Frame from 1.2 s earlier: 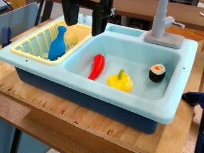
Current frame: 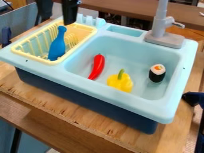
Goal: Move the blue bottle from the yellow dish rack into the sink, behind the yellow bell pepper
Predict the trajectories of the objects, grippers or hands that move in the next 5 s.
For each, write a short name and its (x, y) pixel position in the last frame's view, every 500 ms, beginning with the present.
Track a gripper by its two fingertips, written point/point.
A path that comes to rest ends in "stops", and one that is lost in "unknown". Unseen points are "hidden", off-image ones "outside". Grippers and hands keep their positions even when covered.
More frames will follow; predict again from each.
blue bottle: (57, 46) (57, 46) (57, 46) (57, 46) (56, 43) (66, 34) (85, 33) (107, 54) (118, 65) (114, 62) (118, 64)
black robot gripper: (47, 18)/(69, 24) (44, 25)/(65, 30) (46, 31)/(65, 36) (49, 35)/(64, 38) (51, 32)/(62, 34) (61, 18)/(71, 20) (80, 14)/(89, 17) (102, 37)/(111, 40) (113, 51)/(122, 54) (106, 50)/(117, 55) (104, 39)/(121, 48)

